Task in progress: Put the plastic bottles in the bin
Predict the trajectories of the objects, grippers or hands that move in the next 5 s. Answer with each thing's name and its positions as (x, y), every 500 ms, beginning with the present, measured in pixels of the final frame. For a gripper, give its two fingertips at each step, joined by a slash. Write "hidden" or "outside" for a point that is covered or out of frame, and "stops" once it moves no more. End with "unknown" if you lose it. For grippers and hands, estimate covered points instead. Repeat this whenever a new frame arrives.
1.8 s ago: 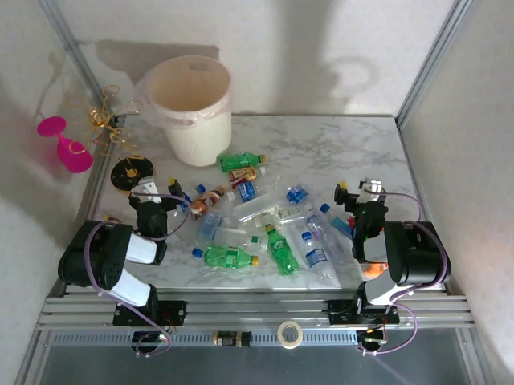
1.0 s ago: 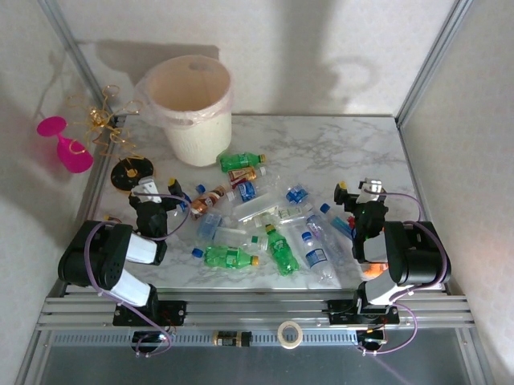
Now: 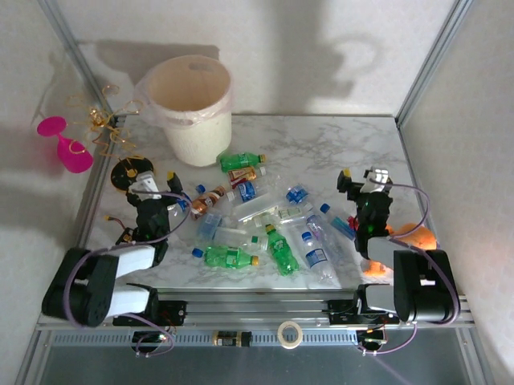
clear bottle with blue and red label: (344, 225) (344, 225) (344, 225) (344, 225) (344, 224) (345, 222) (346, 217) (345, 205) (312, 171) (295, 172) (285, 173)
robot's left gripper: (139, 182)/(167, 173) (152, 177)/(173, 164) (204, 188)/(225, 179) (225, 182)/(247, 178) (219, 185)/(241, 181) (215, 187)/(237, 182) (216, 188)/(237, 183) (219, 186)/(240, 181) (243, 175)/(261, 178) (275, 183)/(294, 192) (285, 186)/(297, 190)
robot's right gripper: (348, 170)/(376, 174) (324, 158)/(350, 165) (319, 194)/(348, 199) (328, 209)/(357, 213) (327, 211)/(354, 214) (332, 202)/(358, 206) (334, 209)/(355, 212) (335, 191)/(349, 194) (303, 160)/(315, 163) (278, 162)/(288, 164) (277, 163)/(286, 166)

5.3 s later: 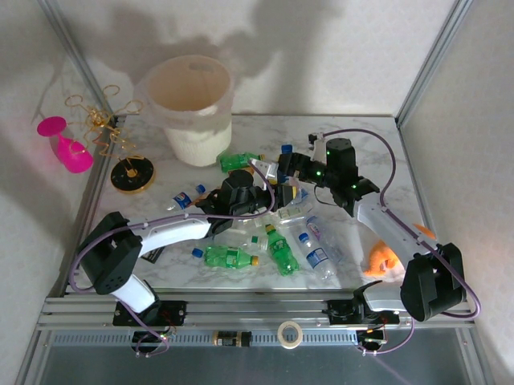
clear bottle with blue and red label: (286, 172) (262, 156) (219, 108) (185, 56) hidden hidden hidden hidden hidden hidden hidden
robot's left gripper: (286, 185)/(294, 188) (267, 176)/(276, 178) (220, 112)/(231, 111) (185, 74)/(196, 71) (187, 96)/(201, 93) (178, 92)/(207, 86) (180, 91)/(213, 86) (214, 170)/(237, 166) (231, 193)/(251, 190) stops
robot's right gripper: (277, 161)/(289, 165) (292, 138)/(313, 144) (326, 142)/(351, 149) (314, 163)/(339, 170) (308, 173)/(332, 178) (314, 174)/(338, 178) (314, 186)/(338, 191) (310, 209)/(333, 216) (312, 226)/(335, 232) (312, 227)/(335, 230) (323, 219)/(342, 222)

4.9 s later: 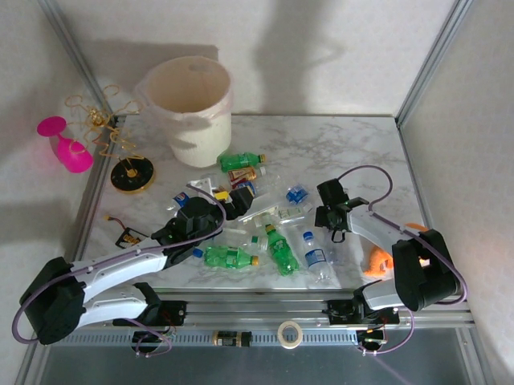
clear bottle with purple label: (331, 237) (333, 234) (323, 200) (298, 188) (288, 191) (285, 186) (266, 163) (224, 111) (182, 59) hidden hidden
robot's left gripper: (227, 192)/(249, 188) (229, 188)/(251, 184) (239, 183)/(261, 184) (268, 194)/(285, 201) (285, 201)/(300, 208) (288, 202)/(296, 205) (265, 180)/(274, 183) (232, 115)/(243, 116) (188, 78)/(199, 76) (181, 88)/(200, 83) (178, 87)/(204, 79)
robot's right gripper: (323, 219)/(342, 222) (326, 217)/(340, 219) (315, 180)/(328, 183) (291, 167)/(301, 169) (280, 169)/(289, 170) (276, 168)/(293, 170) (292, 157)/(316, 161) (297, 170)/(322, 176) (296, 181)/(321, 186) (295, 190)/(320, 193) (295, 191)/(320, 195)

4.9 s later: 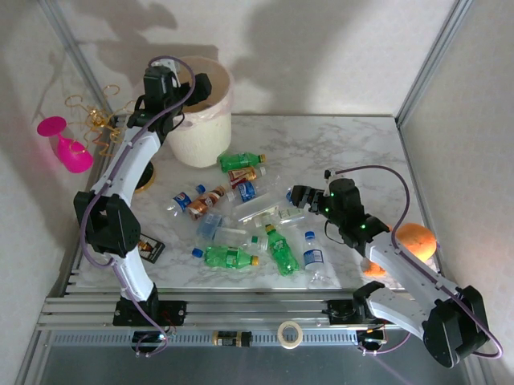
water bottle with blue and white label: (314, 258) (314, 258) (314, 258) (314, 259) (313, 254) (302, 224) (281, 196) (267, 183) (264, 181) (260, 180) (238, 133)
robot's left gripper: (178, 88)/(204, 80) (178, 85)/(207, 78) (202, 141)/(224, 136) (226, 180)/(249, 178) (228, 183)/(251, 179) (227, 177)/(249, 175) (242, 181)/(261, 185) (255, 193)/(273, 197) (266, 192)/(275, 195) (263, 190)/(272, 192) (242, 145)/(252, 146)
robot's right gripper: (296, 190)/(321, 194) (295, 195)/(321, 199) (297, 226)/(322, 230) (301, 245)/(323, 248) (305, 251)/(320, 255) (292, 209)/(306, 212) (269, 177)/(280, 181) (256, 171)/(264, 174) (255, 172)/(263, 175) (257, 163)/(273, 169) (272, 158)/(291, 163)

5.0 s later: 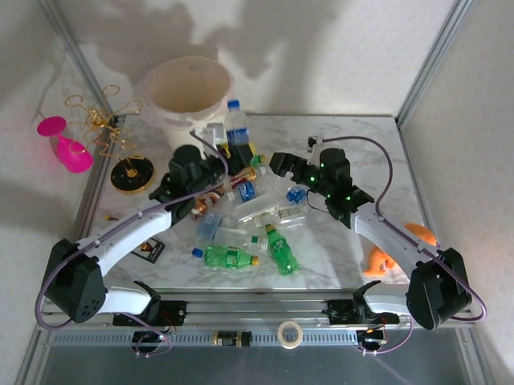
water bottle with blue and white label: (238, 133) (200, 74) (189, 74) (182, 75) hidden hidden hidden hidden hidden hidden hidden
robot's left gripper: (241, 144)/(252, 144) (203, 88)/(217, 84) (181, 78)/(195, 72) (179, 89)/(201, 81) (173, 81)/(198, 72) (156, 105)/(182, 96) (157, 182)/(182, 171) (160, 196)/(186, 185) (168, 198)/(193, 188) (169, 199)/(192, 188) (171, 204)/(193, 194)
robot's right gripper: (272, 158)/(291, 164) (273, 173)/(293, 179) (275, 185)/(294, 192) stops

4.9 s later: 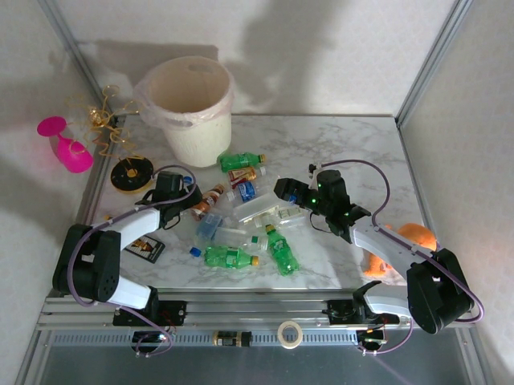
clear Pepsi bottle with blue cap: (180, 200) hidden hidden (188, 186) (213, 161) (217, 120) (199, 77) hidden hidden hidden hidden
robot's left gripper: (171, 203)/(194, 193) (169, 208)/(189, 200) (172, 207)/(187, 202) (183, 192)/(198, 188) (214, 185)/(229, 182) (215, 122)/(232, 120) (190, 83)/(207, 79) (191, 94)/(212, 89) (183, 88)/(209, 81) (213, 132)/(238, 129) (220, 184)/(239, 177)
robot's right gripper: (277, 185)/(296, 193) (277, 186)/(296, 193) (277, 186)/(297, 193) (279, 184)/(299, 192) (286, 181)/(308, 187) (289, 185)/(310, 190) (290, 188)/(311, 194) (289, 192)/(310, 198) (289, 192)/(310, 198) (288, 188)/(313, 191) (285, 194)/(310, 192)

